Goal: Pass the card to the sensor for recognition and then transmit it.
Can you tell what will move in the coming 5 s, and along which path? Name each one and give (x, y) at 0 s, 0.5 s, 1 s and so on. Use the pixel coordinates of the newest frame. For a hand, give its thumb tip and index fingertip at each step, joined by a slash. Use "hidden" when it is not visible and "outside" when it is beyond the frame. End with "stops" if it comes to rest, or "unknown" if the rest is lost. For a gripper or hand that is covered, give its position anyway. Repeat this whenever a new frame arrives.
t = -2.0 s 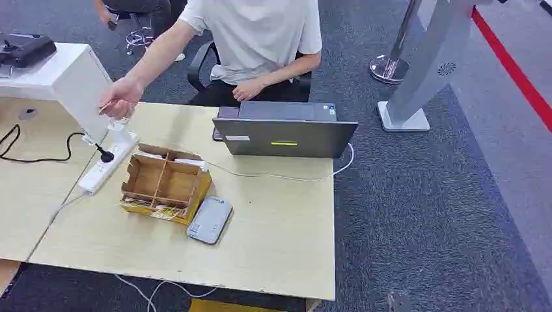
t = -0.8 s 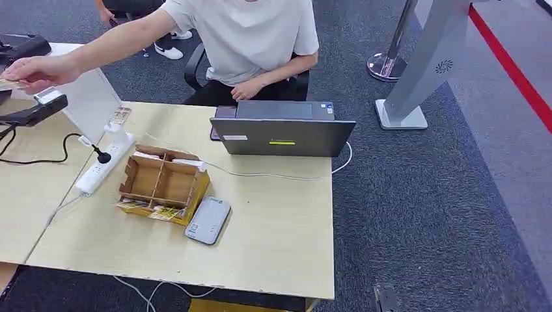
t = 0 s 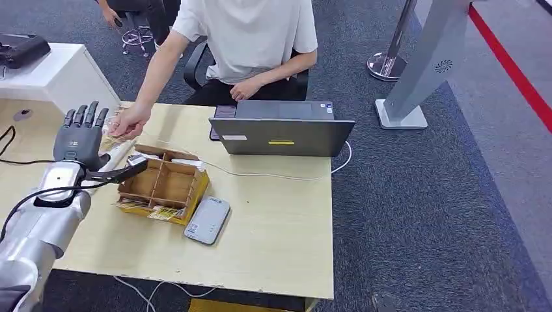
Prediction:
yellow printed card: (110, 138) (116, 144) (126, 144) (157, 146) (187, 147) (216, 194) (217, 214) (214, 218) (215, 217) (215, 219) (215, 223)
yellow printed card: (163, 213) (163, 213) (163, 213) hidden hidden hidden (163, 213) (163, 213) (163, 213) (160, 213) (152, 212)
robot hand: (109, 157)/(105, 109) (113, 148)/(115, 135) (124, 149)/(126, 137) (156, 151)/(156, 138) (187, 153)/(186, 140) (217, 200)/(220, 188) (223, 218)/(228, 208) (220, 221)/(225, 211) (221, 220)/(226, 212) (220, 222)/(225, 214) (217, 227)/(222, 215)
human hand on the left: (112, 133)/(117, 138) (120, 140)/(124, 144) (176, 97)/(189, 104) (191, 102)/(201, 108) (207, 106)/(213, 112) stops

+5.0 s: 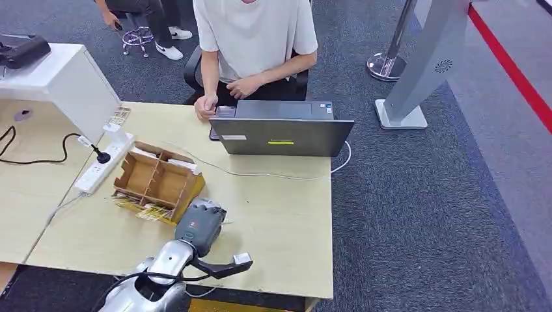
yellow printed card: (215, 223) (201, 225) (202, 186) (188, 135) (156, 74) (139, 51) (142, 63) (152, 94) (161, 108) (164, 113) (165, 117)
yellow printed card: (152, 212) (132, 205) (132, 205) hidden (132, 205) (132, 205) (132, 205) (132, 205) hidden (132, 205) (132, 205)
wooden organizer box: (159, 183) (148, 177) stops
grey card reader: (198, 219) (179, 217) stops
robot hand: (217, 227)/(222, 215) (202, 229)/(206, 217) (208, 190)/(210, 178) (195, 140)/(197, 127) (159, 80)/(159, 65) (138, 58)/(138, 38) (139, 71)/(138, 29) (145, 101)/(149, 43) (164, 175)/(169, 126) (162, 235)/(169, 191) (144, 254)/(151, 211)
human hand on the left: (207, 107)/(215, 112) (208, 107)/(215, 112) (201, 109)/(209, 118) (176, 108)/(181, 116) (150, 72)/(150, 82) (139, 52)/(137, 62) (136, 64)/(139, 72) (142, 91)/(146, 98) (152, 104)/(149, 109) (154, 109)/(149, 113) (155, 112)/(148, 116)

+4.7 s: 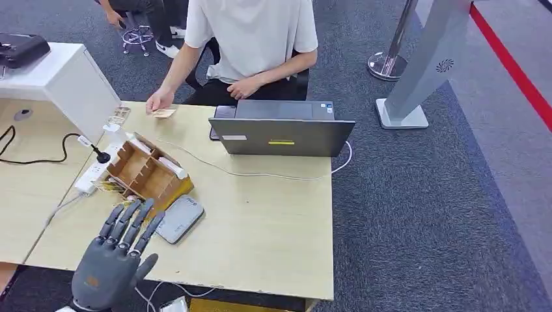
yellow printed card: (163, 113) (166, 119) (168, 126) (171, 132) stops
yellow printed card: (132, 205) (132, 205) (132, 205) (132, 205) (140, 210) (148, 215) (152, 216) (152, 215) (153, 208) (154, 201) (148, 175)
wooden organizer box: (148, 177) (148, 177) (148, 177) (148, 177) (150, 182) (151, 188) stops
grey card reader: (179, 219) (179, 219) (179, 219) (179, 219) (184, 222) (190, 224) (193, 225) stops
robot hand: (155, 256)/(163, 213) (137, 253)/(142, 209) (119, 251)/(122, 206) (101, 248)/(101, 203) (122, 237)/(121, 190) (144, 226)/(141, 177) (152, 225)/(151, 176) (153, 222)/(153, 182) (153, 214)/(152, 201) (152, 206)/(151, 195) (150, 178)/(147, 168)
human hand on the left: (154, 109)/(148, 113) (156, 114)/(147, 118) (158, 119)/(146, 123) (160, 124)/(145, 128) (157, 136)/(141, 141) (154, 148)/(137, 153) (153, 150)/(138, 155) (152, 150)/(138, 155) (151, 150)/(138, 155) (151, 148)/(137, 153) (149, 141)/(135, 144)

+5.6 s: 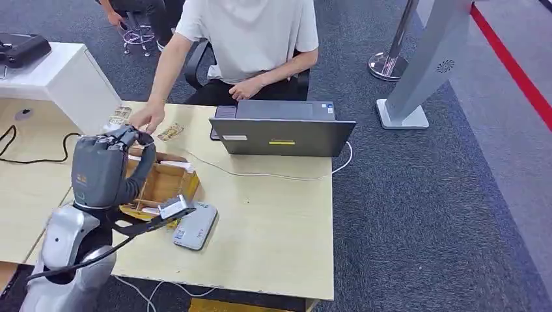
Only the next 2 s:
yellow printed card: (141, 145) (139, 119) (138, 92) (175, 125) (213, 168)
robot hand: (148, 144)/(141, 136) (140, 122)/(128, 92) (133, 99)/(114, 48) (94, 129)/(54, 90) (60, 168)/(0, 151)
human hand on the left: (147, 133)/(133, 132) (142, 110)/(132, 112) (136, 87)/(131, 93) (173, 120)/(168, 130) (213, 163)/(204, 175)

